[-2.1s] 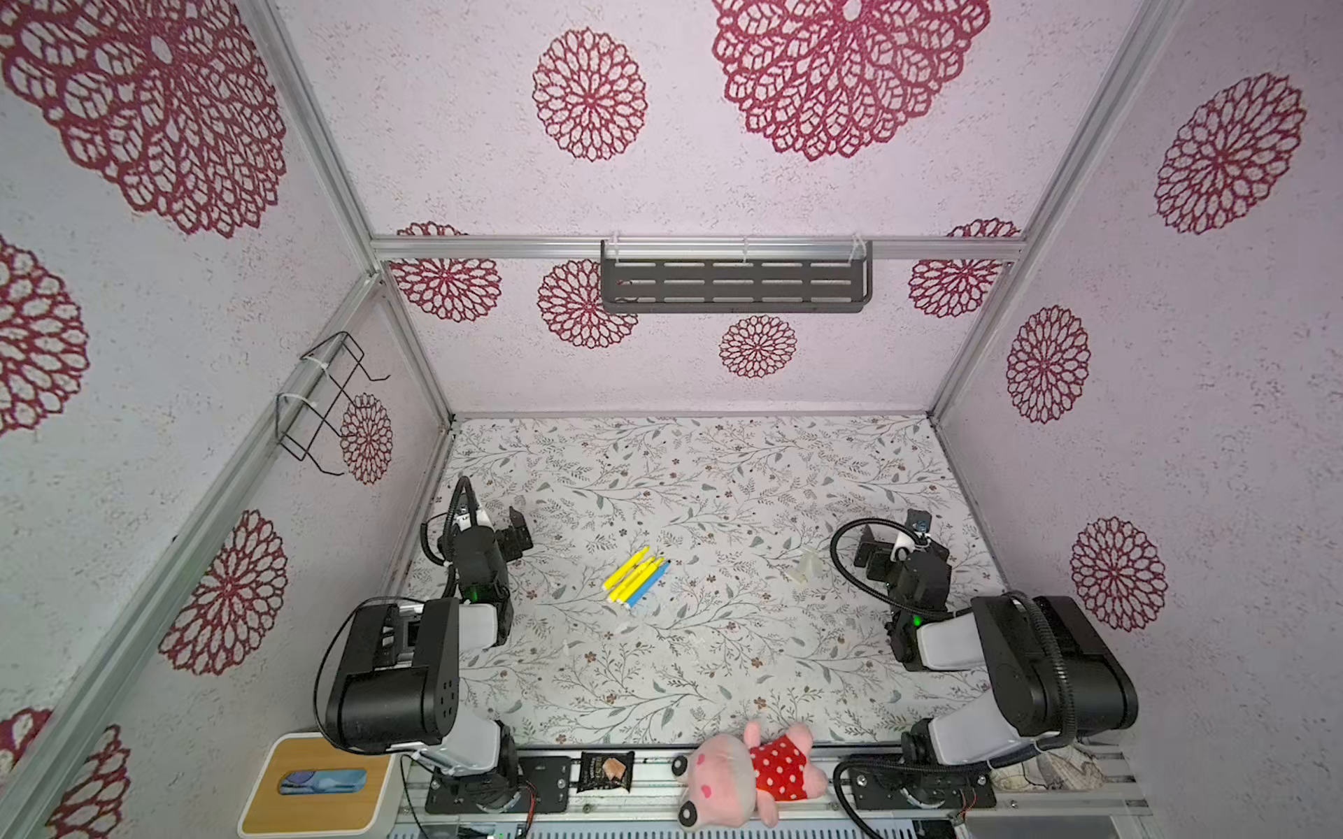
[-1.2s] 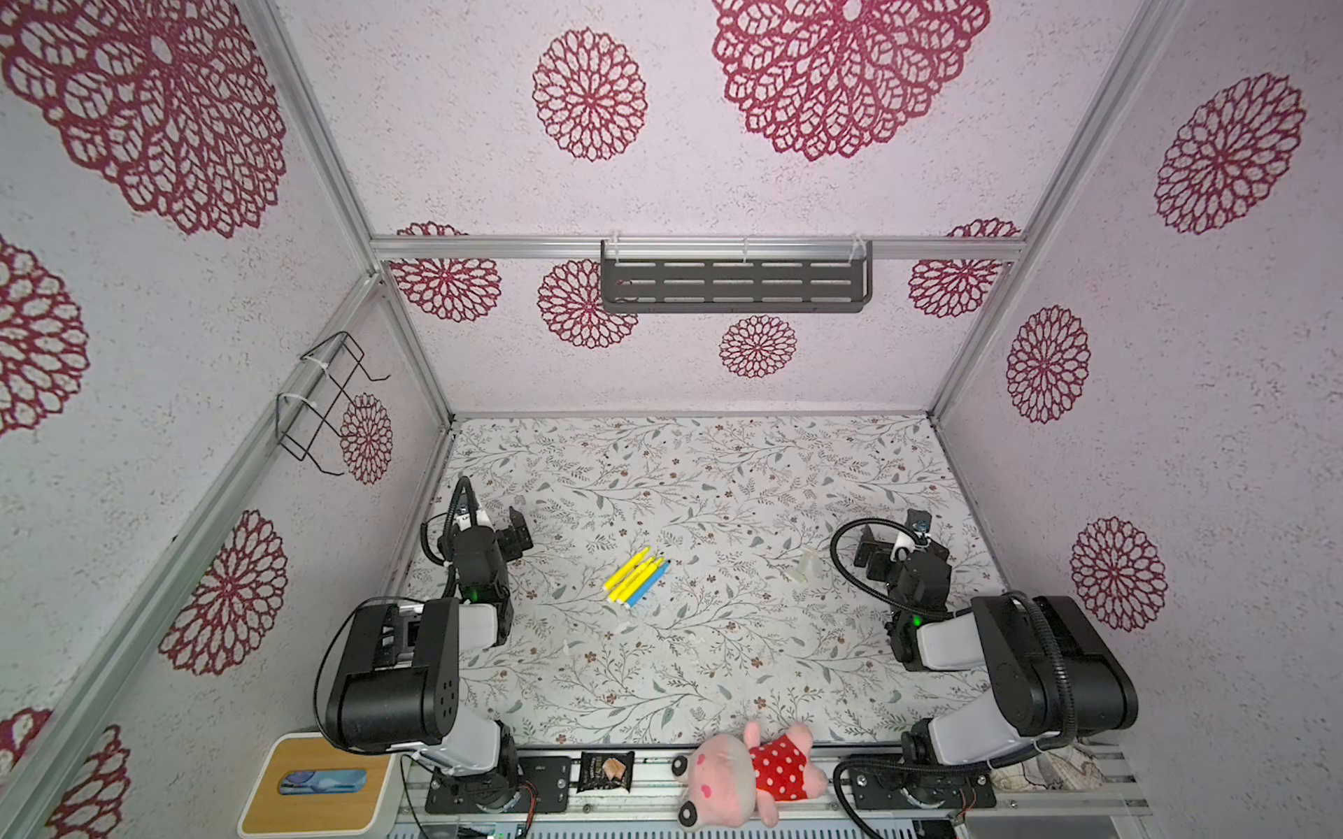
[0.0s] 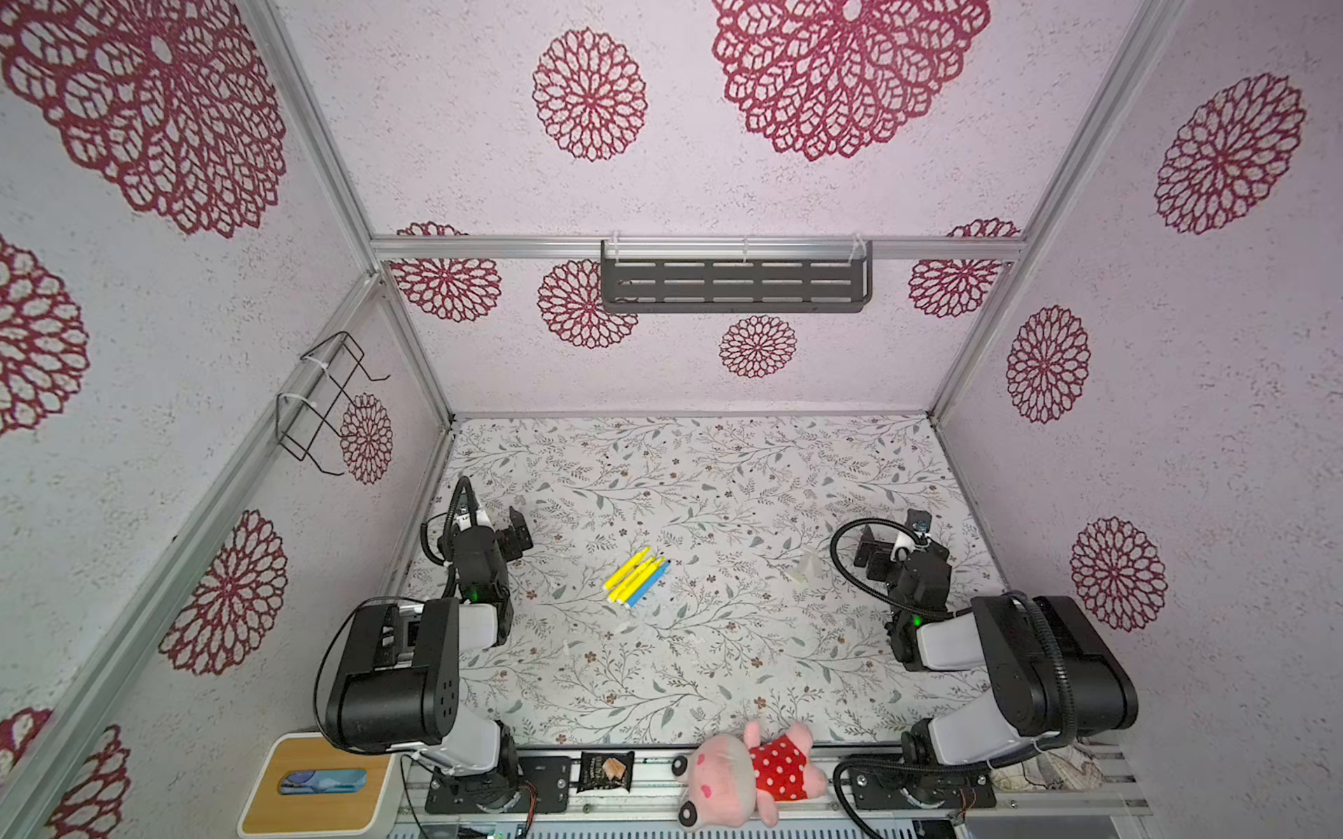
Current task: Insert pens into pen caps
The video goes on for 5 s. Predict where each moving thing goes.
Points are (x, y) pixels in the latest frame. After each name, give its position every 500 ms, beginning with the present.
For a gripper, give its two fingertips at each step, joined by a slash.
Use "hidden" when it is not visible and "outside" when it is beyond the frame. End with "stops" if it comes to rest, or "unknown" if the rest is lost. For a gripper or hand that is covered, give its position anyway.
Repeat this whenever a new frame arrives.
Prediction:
robot's left gripper: (457, 528)/(509, 512) (457, 528)/(509, 512) (457, 528)/(509, 512) (457, 528)/(509, 512) (454, 456)/(512, 435) (602, 533)/(642, 535) (634, 552)/(660, 558) (645, 575)/(663, 579) (647, 581)/(662, 586) stops
robot's right gripper: (868, 529)/(922, 537) (868, 529)/(922, 537) (868, 529)/(922, 537) (870, 530)/(926, 537) (863, 473)/(908, 488) (829, 468)/(868, 481) (823, 485)/(862, 496) stops

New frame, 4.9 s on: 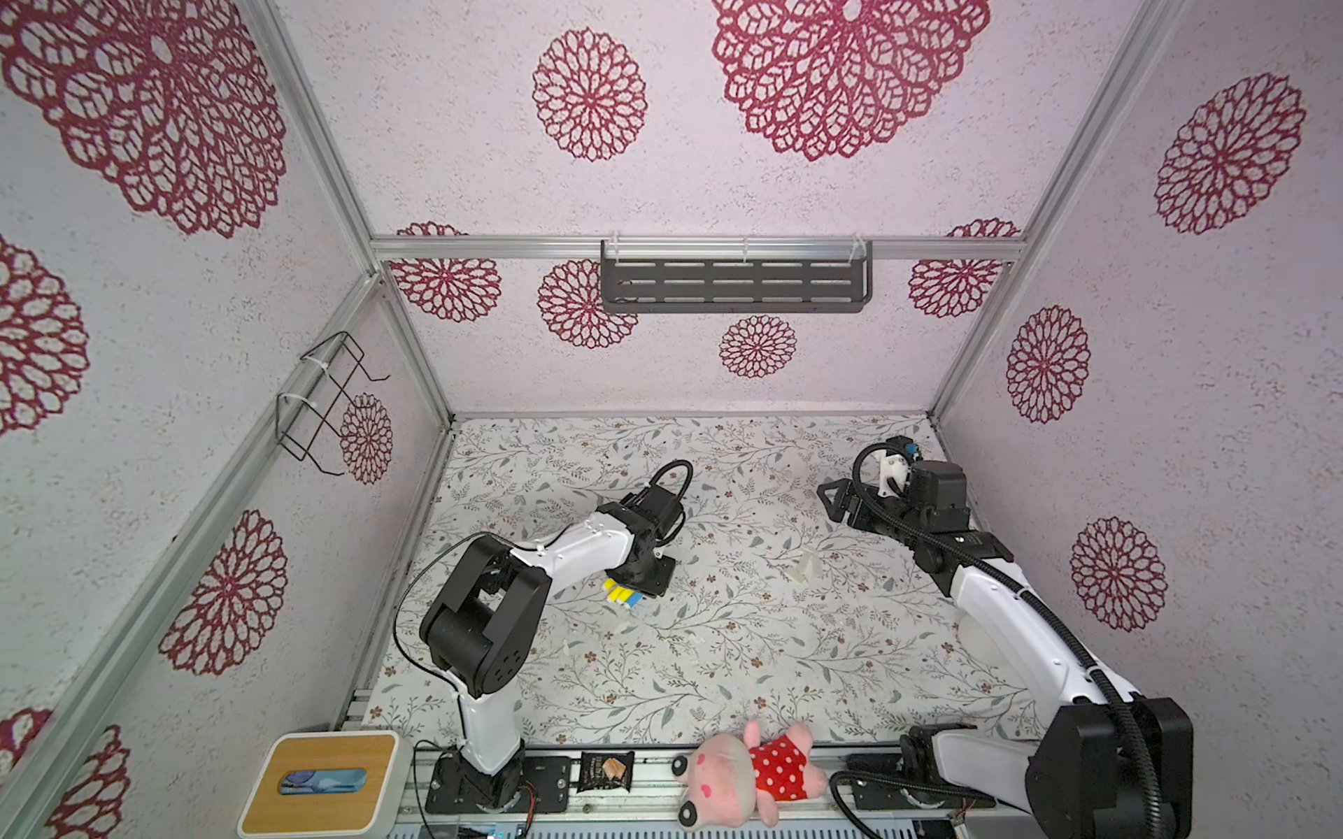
blue pen: (646, 583) (651, 586) (662, 593) (669, 602) (675, 611) (686, 608) (703, 547) (713, 539) stops
robot's left gripper: (642, 584)/(656, 589) (643, 587)/(655, 592) (652, 598)/(667, 604) (658, 607)/(666, 611) (663, 613)/(670, 616) (681, 617)/(688, 619) (700, 557)/(706, 559) (714, 548)/(719, 550) (718, 548)/(724, 550) stops
robot's right gripper: (819, 490)/(856, 500) (821, 487)/(858, 497) (823, 485)/(860, 494) (825, 483)/(863, 493) (828, 482)/(865, 492) (817, 496)/(850, 501) (773, 525)/(790, 511) (732, 541)/(745, 527) (717, 526)/(727, 515) (708, 525)/(714, 518) (710, 516)/(712, 514)

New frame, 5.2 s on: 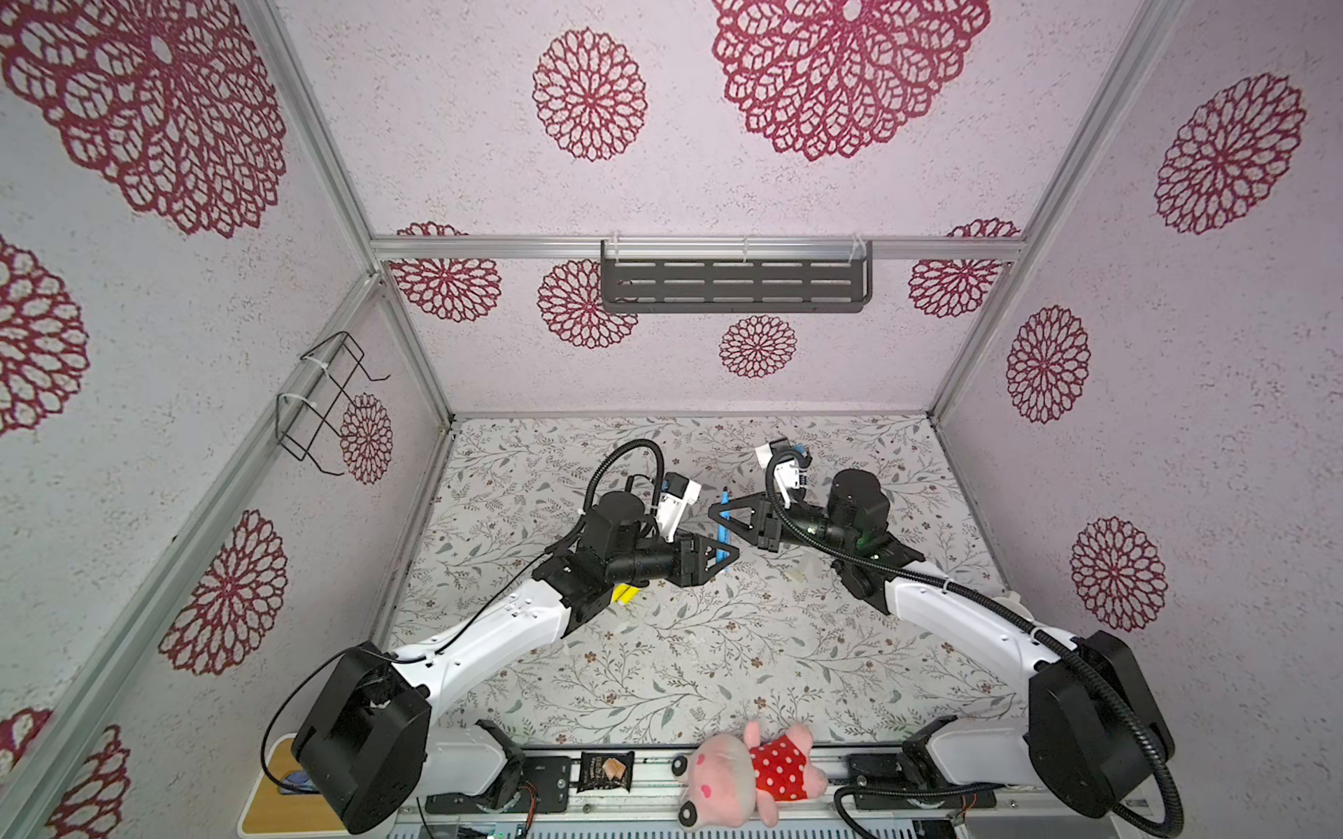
blue pen: (722, 531) (722, 531) (723, 537) (720, 541) (692, 547) (680, 554) stops
robot's left gripper: (722, 549)/(738, 554) (730, 548)/(742, 551) (734, 553)/(739, 554) (731, 555)/(736, 557) (693, 562)/(700, 563) (683, 572)/(691, 573) stops
robot's right gripper: (709, 512)/(711, 509) (709, 512)/(711, 510) (708, 518)/(710, 517) (705, 522)/(714, 512) (776, 483)/(811, 477) (826, 530)/(849, 532) (820, 552)/(837, 553) (814, 555)/(830, 557) (810, 561)/(823, 562) stops

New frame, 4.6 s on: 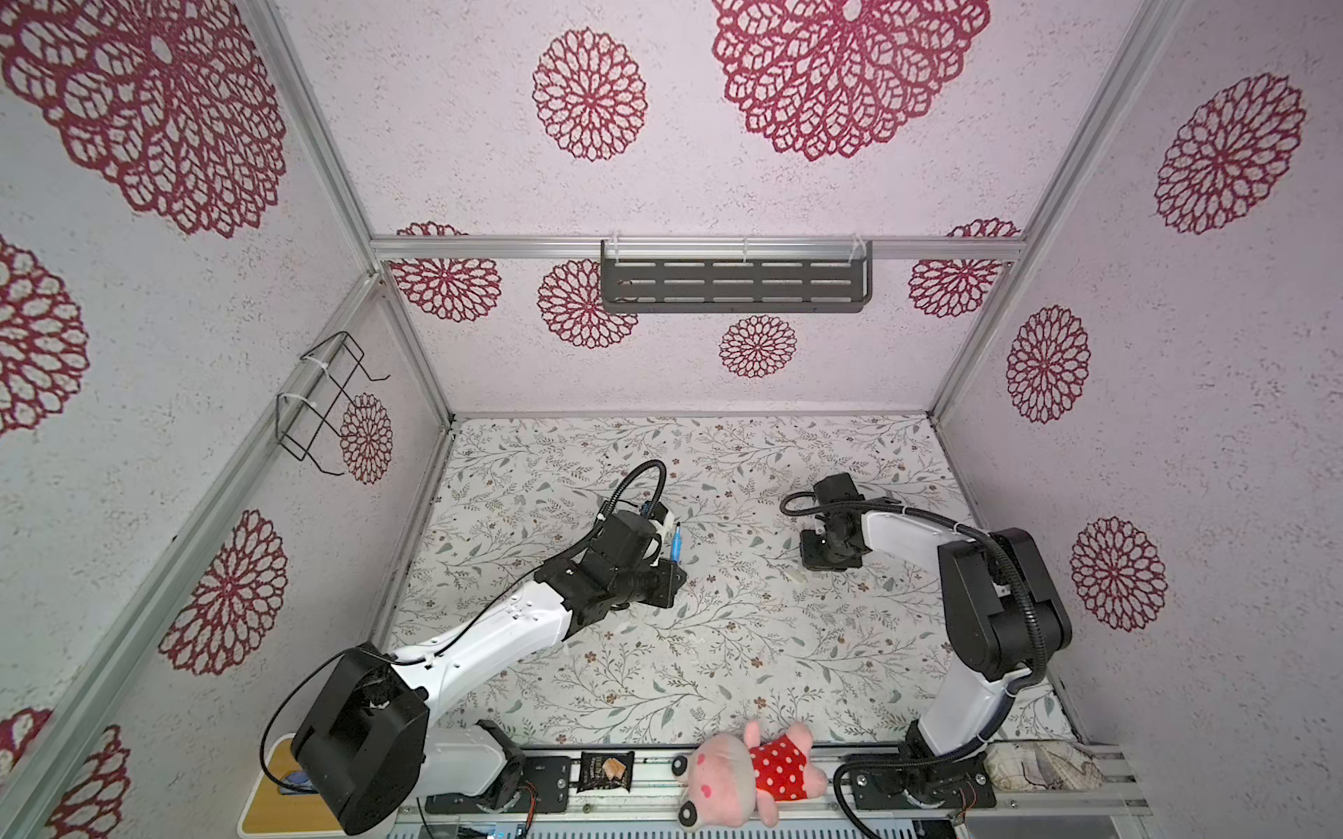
blue pen: (674, 556) (674, 556) (689, 554) (710, 555) (728, 553) stops
clear pen cap: (810, 564) (810, 566) (789, 514) (768, 481) (756, 466) (744, 474) (742, 482) stops
robot's left gripper: (677, 578)/(685, 579) (675, 577)/(684, 579) (690, 570)/(698, 572) (717, 573)/(724, 575) (737, 569)/(743, 571) (746, 563)/(752, 566) stops
robot's right gripper: (809, 563)/(818, 563) (812, 564)/(819, 564) (795, 505)/(802, 505) (765, 478)/(768, 478) (756, 459)/(759, 460) (746, 464)/(748, 464) (742, 471)/(744, 471) stops

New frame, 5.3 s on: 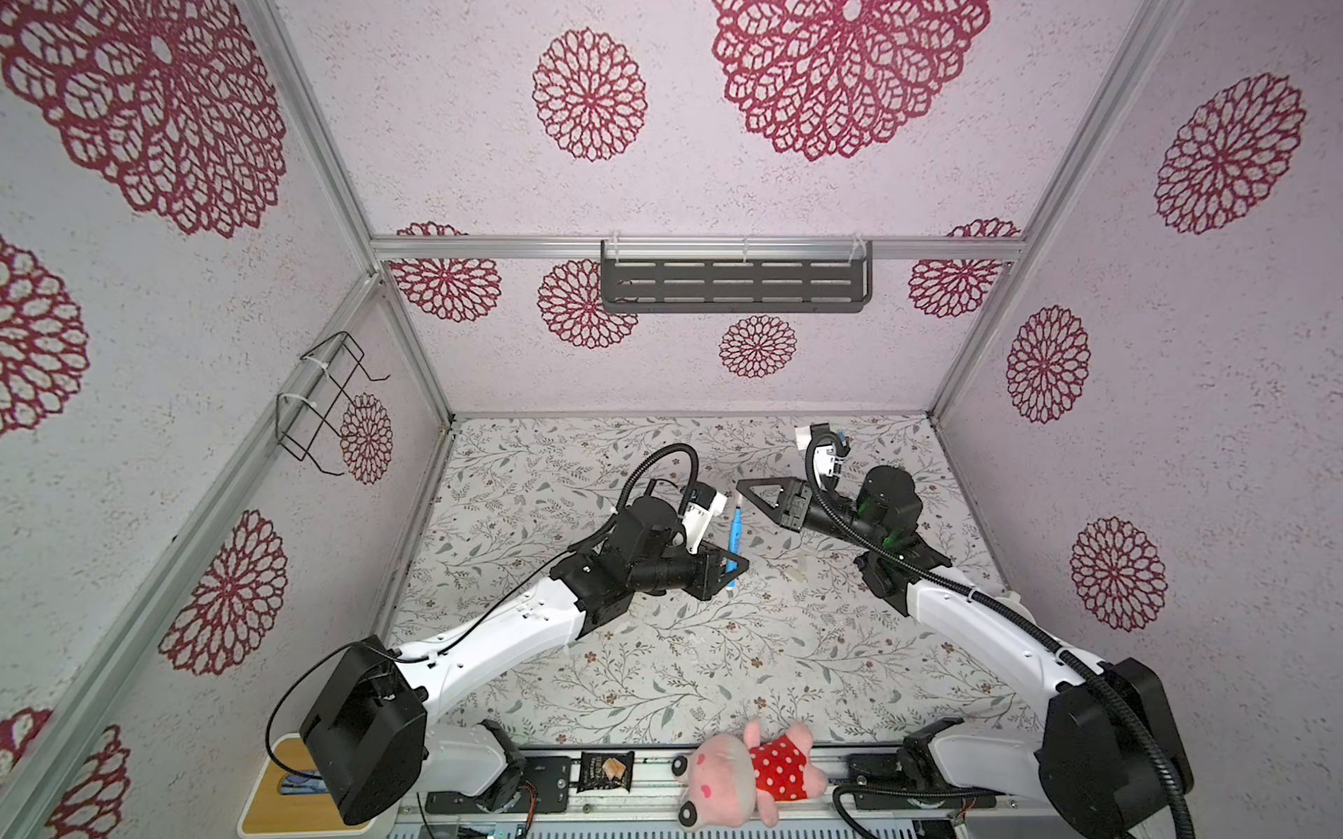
blue pen: (734, 547) (734, 548) (732, 551) (727, 554) (721, 558) (714, 563) (711, 566) (708, 568) (697, 553) (684, 533) (692, 528)
clear pen cap: (739, 495) (737, 501) (735, 505) (731, 508) (725, 513) (719, 519) (715, 522) (712, 524) (697, 508) (679, 487) (687, 483)
robot's left gripper: (741, 563)/(748, 566) (742, 559)/(748, 562) (740, 559)/(746, 563) (738, 560)/(744, 564) (729, 565)/(734, 568) (724, 567)/(728, 571) (719, 572)/(723, 575) (718, 574)/(722, 577) (709, 554)/(713, 557) (696, 537)/(701, 540) (708, 538)/(713, 542)
robot's right gripper: (738, 484)/(740, 484) (737, 490)/(738, 489) (736, 495)/(736, 494) (733, 501)/(733, 498) (724, 507)/(725, 505) (716, 513)/(717, 510) (712, 519)/(714, 516) (709, 522)/(711, 518) (700, 548)/(702, 545) (706, 559)/(711, 545) (736, 518)/(740, 501)

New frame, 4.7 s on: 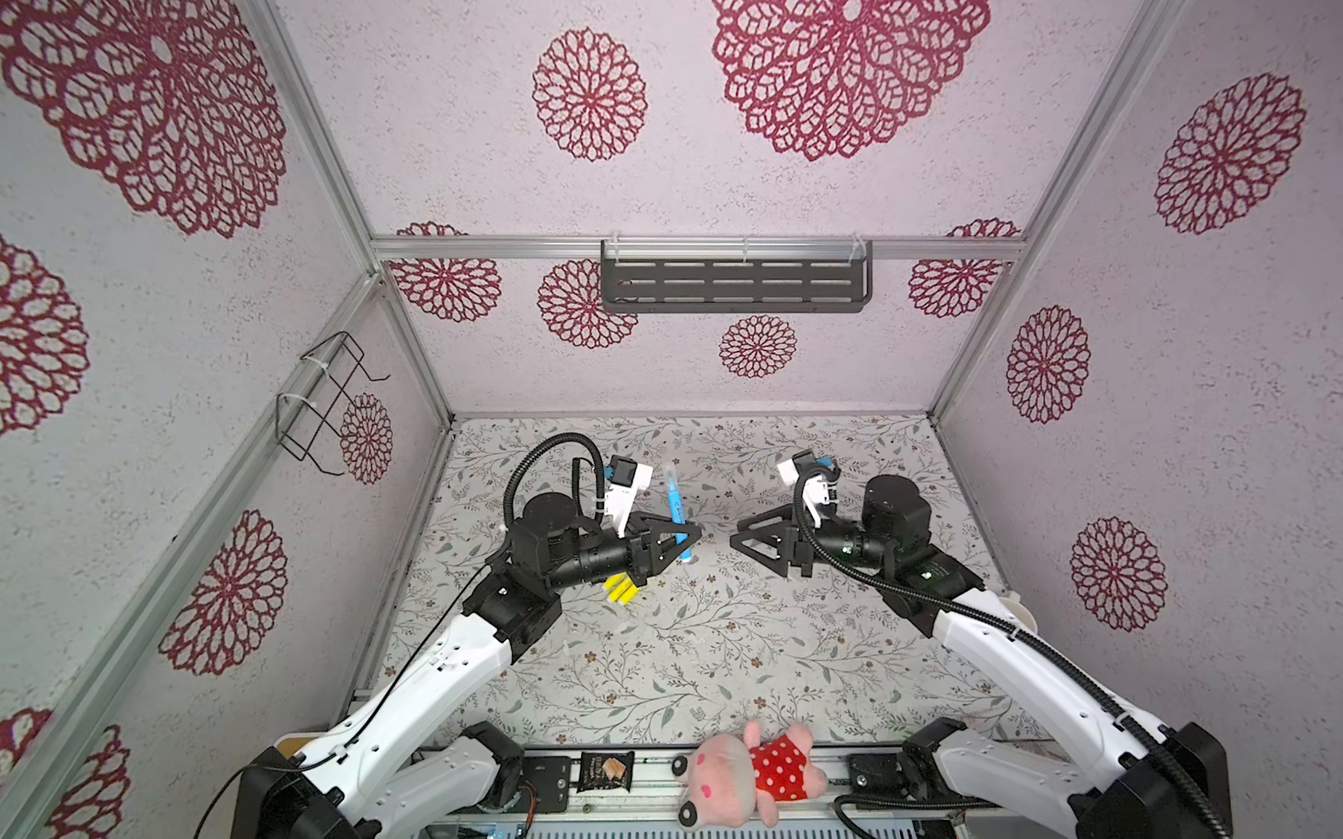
blue pen: (680, 524) (702, 531) (711, 533) (711, 531) (746, 488) (788, 492) (829, 509) (858, 541) stops
clear pen cap: (671, 478) (700, 487) (711, 489) (711, 487) (746, 449) hidden hidden hidden hidden (860, 524) (860, 524)
robot's left gripper: (695, 528)/(700, 532) (716, 544)/(721, 549) (725, 545)/(730, 550) (725, 541)/(733, 547) (700, 535)/(723, 548) (668, 538)/(696, 547) (659, 544)/(688, 551) (658, 546)/(687, 552) (656, 550)/(685, 555) stops
robot's right gripper: (730, 542)/(736, 527) (727, 512)/(731, 497) (704, 520)/(707, 507) (702, 515)/(703, 512) (733, 477)/(737, 475) (779, 472)/(786, 471) (823, 491)/(830, 490) (852, 522)/(859, 522) (857, 528)/(864, 528) (859, 528)/(866, 528) (852, 512)/(884, 513)

